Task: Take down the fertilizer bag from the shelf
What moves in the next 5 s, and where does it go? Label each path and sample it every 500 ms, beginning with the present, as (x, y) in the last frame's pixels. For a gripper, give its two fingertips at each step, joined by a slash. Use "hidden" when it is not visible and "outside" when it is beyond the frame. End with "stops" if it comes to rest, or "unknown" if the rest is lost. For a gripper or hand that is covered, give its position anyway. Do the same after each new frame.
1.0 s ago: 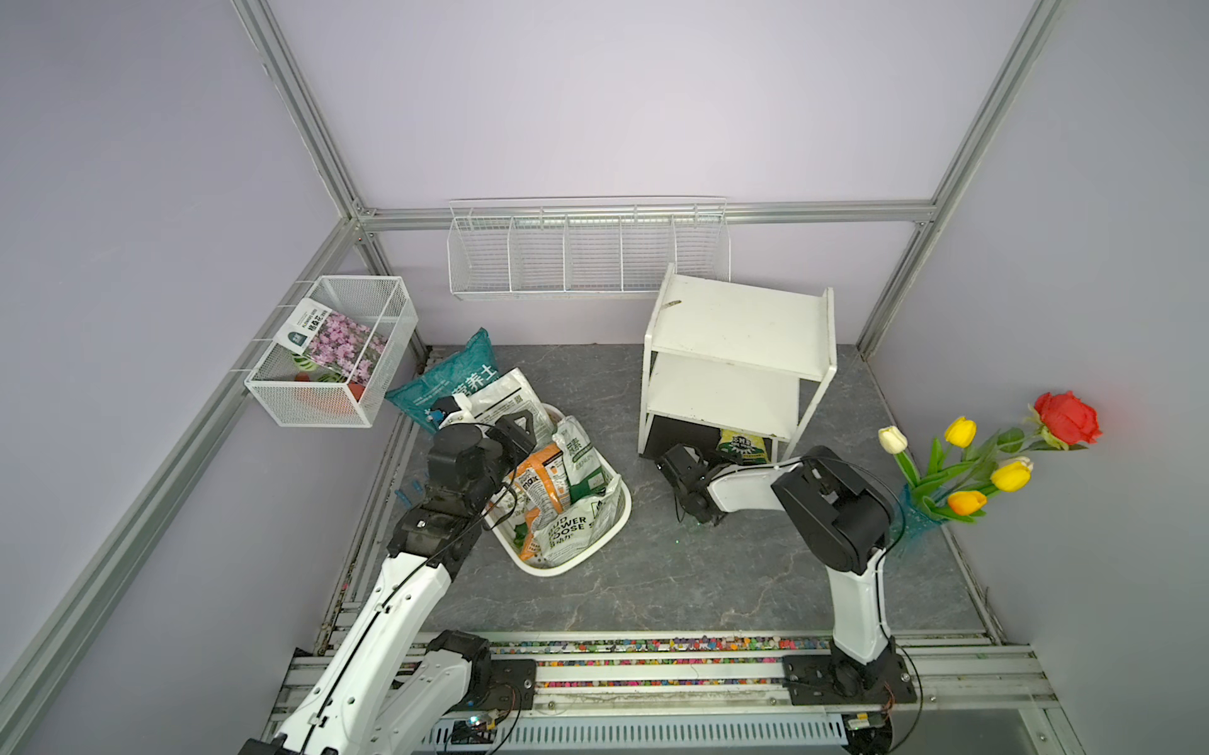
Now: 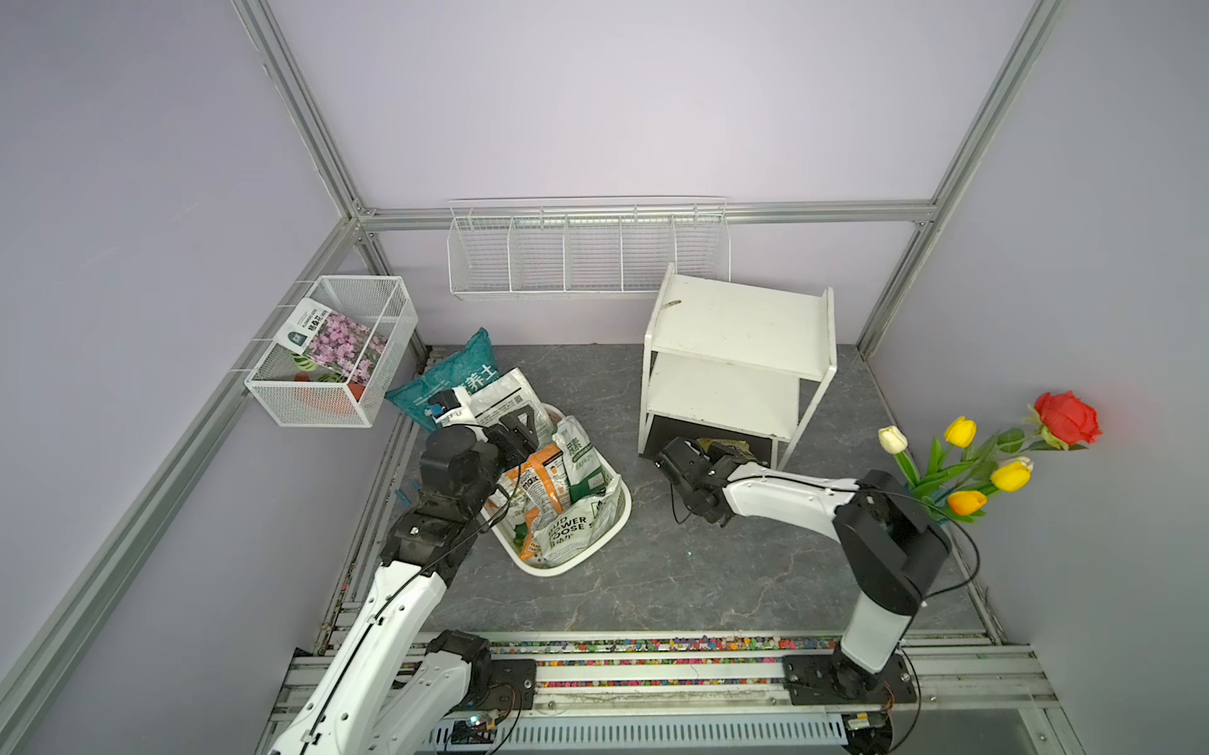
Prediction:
yellow and green fertilizer bag: (725, 449) (708, 455) (712, 462) (714, 471) (694, 464) (660, 449) (635, 464) (615, 485) (608, 491) (608, 497) (604, 504)
robot's left gripper: (500, 426)/(531, 409) (533, 394)/(567, 395) (670, 428)/(690, 452) (715, 459)/(733, 486) (720, 467)/(721, 469) (652, 451)/(654, 452) (629, 478)/(631, 479) (603, 494)/(605, 495) (594, 501)/(600, 502) (545, 451)/(600, 451) (498, 413)/(549, 394)
robot's right gripper: (731, 456)/(731, 456) (735, 441)/(735, 441) (738, 442)/(738, 441) (732, 446)/(732, 446) (728, 452)/(737, 444) (720, 450)/(768, 417) (718, 454)/(767, 425) (717, 454)/(766, 425) (700, 460)/(742, 431) (645, 490)/(658, 482) (599, 536)/(602, 533)

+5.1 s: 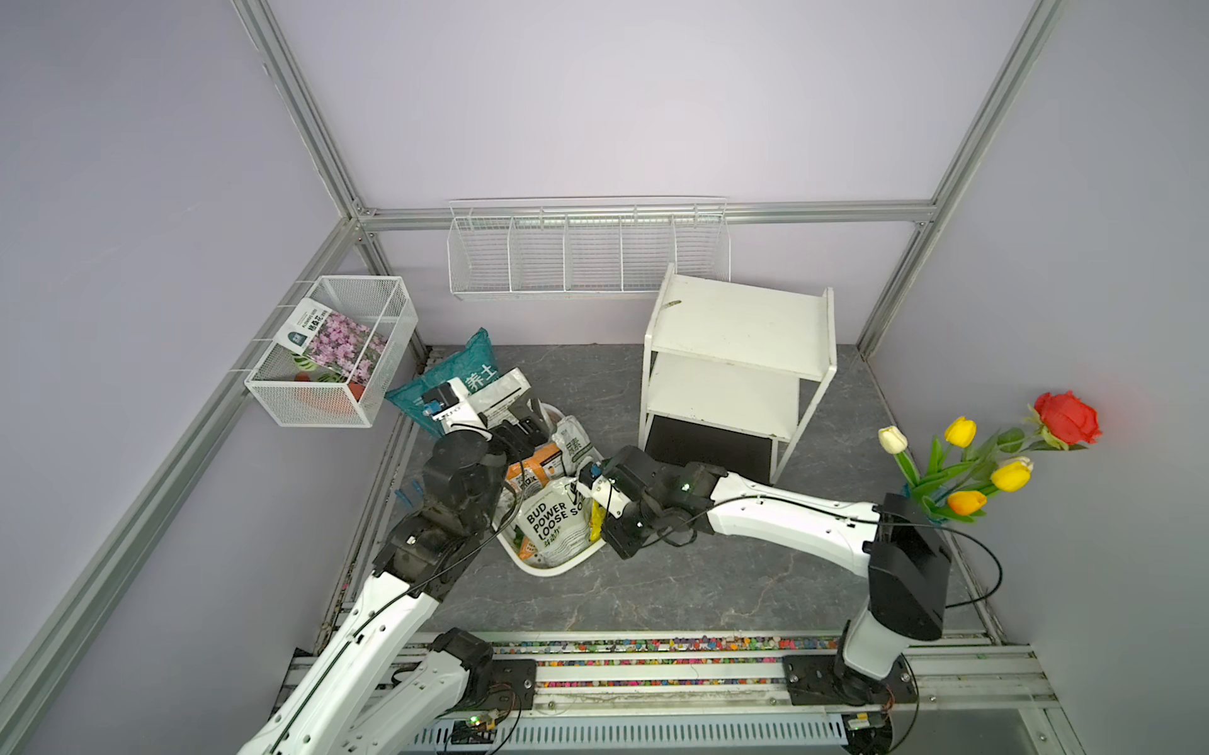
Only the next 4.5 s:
robot's left gripper: (485, 415)/(534, 393) (478, 427)/(524, 402) (479, 428)/(524, 402) (477, 428)/(521, 402) (459, 429)/(502, 402) (442, 441)/(491, 422) (437, 454)/(485, 436) (450, 452)/(498, 441) (456, 439)/(503, 433) (457, 437)/(504, 431)
robot's right gripper: (598, 532)/(599, 531) (592, 514)/(593, 514) (586, 526)/(587, 525) (585, 528)/(588, 524) (606, 496)/(613, 486) (748, 475)/(763, 471) (823, 477)/(835, 480) (815, 456)/(827, 459) (793, 452)/(832, 457) (792, 450)/(838, 457)

